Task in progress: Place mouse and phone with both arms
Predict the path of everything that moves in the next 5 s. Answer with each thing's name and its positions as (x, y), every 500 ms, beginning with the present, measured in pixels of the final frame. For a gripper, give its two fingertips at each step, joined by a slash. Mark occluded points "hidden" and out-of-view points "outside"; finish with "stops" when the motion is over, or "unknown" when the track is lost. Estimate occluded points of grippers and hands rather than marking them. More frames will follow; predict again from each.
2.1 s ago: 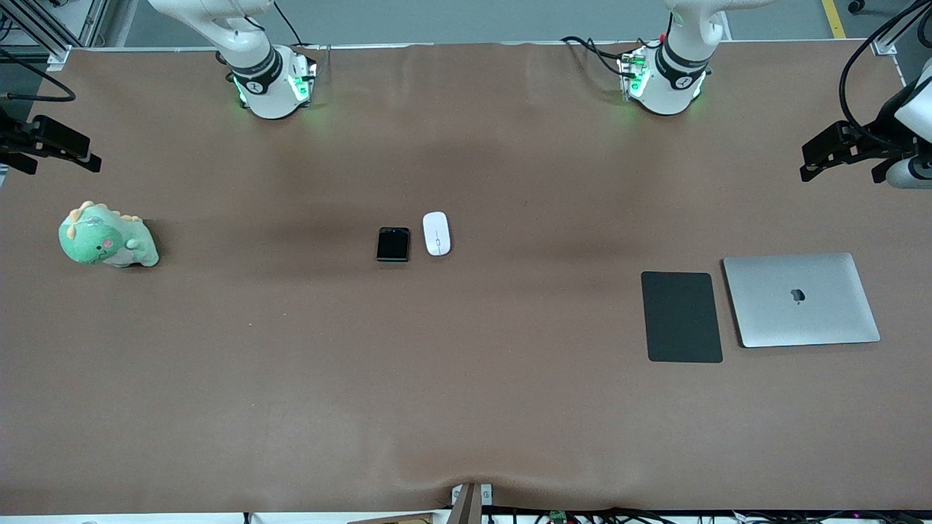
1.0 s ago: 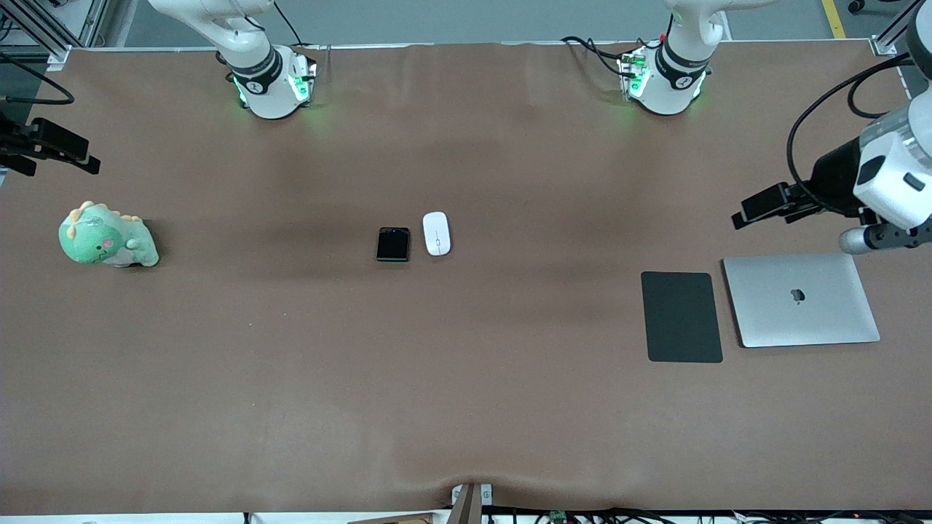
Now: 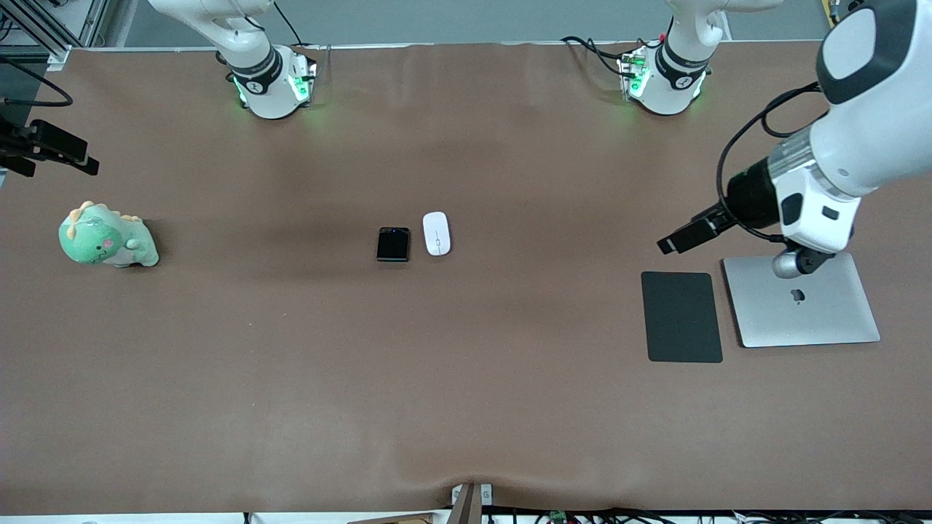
white computer mouse: (437, 233) (437, 233) (437, 233) (437, 233) (437, 233) (437, 233) (437, 233) (449, 245) (469, 266) (489, 288) hidden
robot's left gripper: (662, 248)/(697, 224) (581, 245)/(613, 215) (506, 266)/(540, 237) (457, 261)/(498, 246) (428, 243)/(467, 237) (420, 241)/(457, 238) (419, 233)/(455, 230) (423, 233)/(450, 230) (427, 246)/(450, 244) (448, 282)/(474, 276) (525, 306)/(552, 295)
robot's right gripper: (37, 171)/(96, 169) (39, 173)/(97, 172) (50, 182)/(107, 180) (65, 197)/(119, 196) (73, 202)/(125, 202) (90, 213)/(141, 213) (138, 230)/(187, 226) (169, 238)/(216, 232) (207, 234)/(253, 228) (250, 234)/(295, 227) (303, 233)/(346, 226)

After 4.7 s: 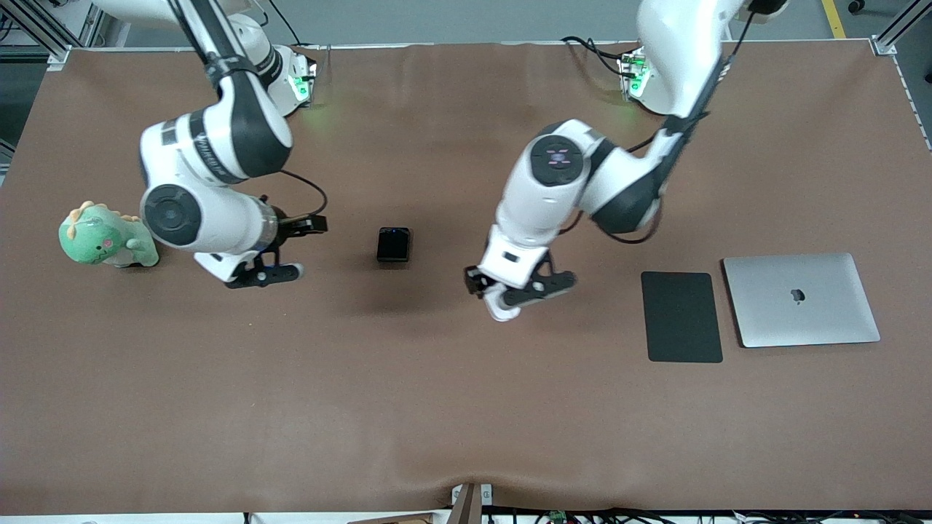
white computer mouse: (499, 298) hidden hidden hidden hidden (676, 321) (676, 328) stops
small black phone: (393, 245) (393, 245) (393, 245) (393, 245) (393, 245) (393, 245) (372, 248) (329, 257) (280, 261) (256, 257) (238, 252)
robot's left gripper: (478, 294)/(505, 286) (573, 312)/(600, 299) (653, 307)/(683, 300) (667, 296)/(697, 294) (662, 310)/(689, 309) (663, 319)/(688, 318) (661, 328)/(691, 327) (664, 333)/(705, 331) (693, 315)/(738, 312) (715, 285)/(764, 280) (724, 236)/(778, 233)
robot's right gripper: (276, 234)/(319, 227) (321, 236)/(362, 230) (355, 241)/(394, 238) (371, 246)/(408, 244) (375, 246)/(411, 245) (379, 244)/(408, 244) (357, 243)/(387, 246) (319, 256)/(349, 259) (265, 263)/(295, 264) (227, 259)/(257, 259) (215, 253)/(244, 251)

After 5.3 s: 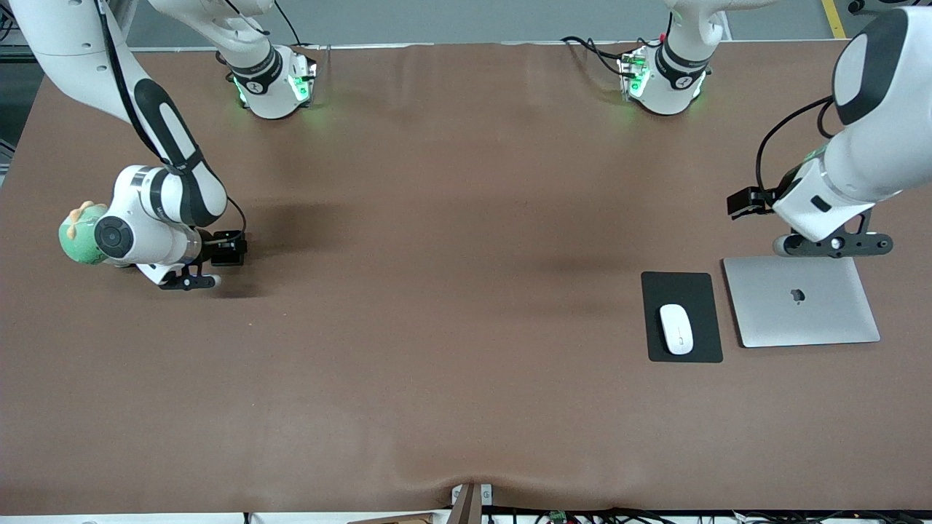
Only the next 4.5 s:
robot's left gripper: (736, 215)/(792, 214) (761, 207)/(822, 205) (797, 177)/(861, 177) (795, 166)/(859, 169) (789, 170)/(853, 171) (782, 169)/(845, 171) (780, 168)/(843, 170) (787, 165)/(851, 170) (795, 163)/(859, 169) (795, 163)/(859, 169)
robot's right gripper: (215, 250)/(243, 248) (210, 250)/(243, 247) (196, 266)/(232, 263) (147, 282)/(190, 278) (97, 286)/(146, 281) (61, 265)/(115, 263) (27, 198)/(87, 195) (26, 159)/(85, 155) (34, 147)/(93, 142) (38, 149)/(97, 144)

